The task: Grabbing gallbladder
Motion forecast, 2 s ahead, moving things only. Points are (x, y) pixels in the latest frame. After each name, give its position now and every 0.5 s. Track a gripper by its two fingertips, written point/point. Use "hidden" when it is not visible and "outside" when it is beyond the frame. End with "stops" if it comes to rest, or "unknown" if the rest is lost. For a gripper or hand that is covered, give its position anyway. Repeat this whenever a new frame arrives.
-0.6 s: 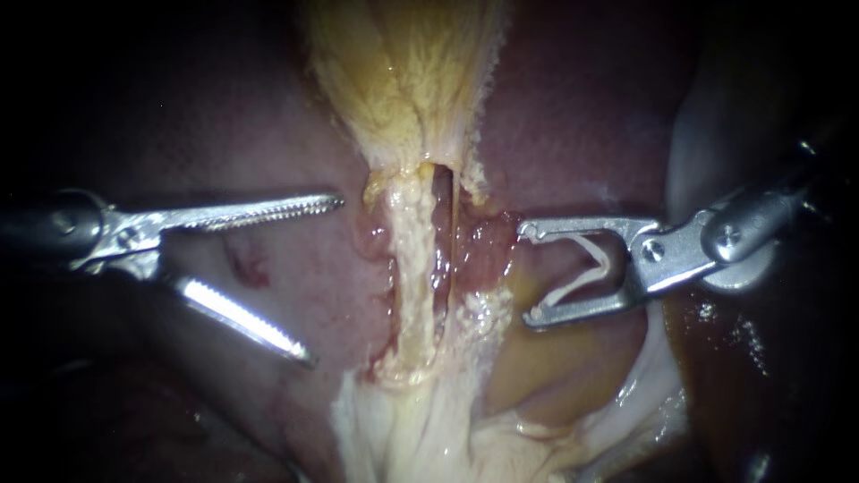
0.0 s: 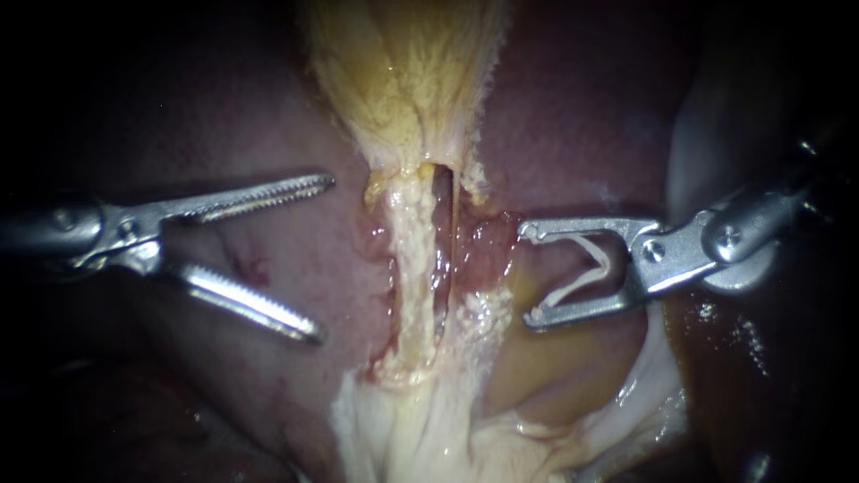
left gripper: (331, 181)/(322, 335) (359, 172)/(367, 292) (385, 170)/(393, 240) (392, 169)/(383, 197) (374, 154)/(365, 181)

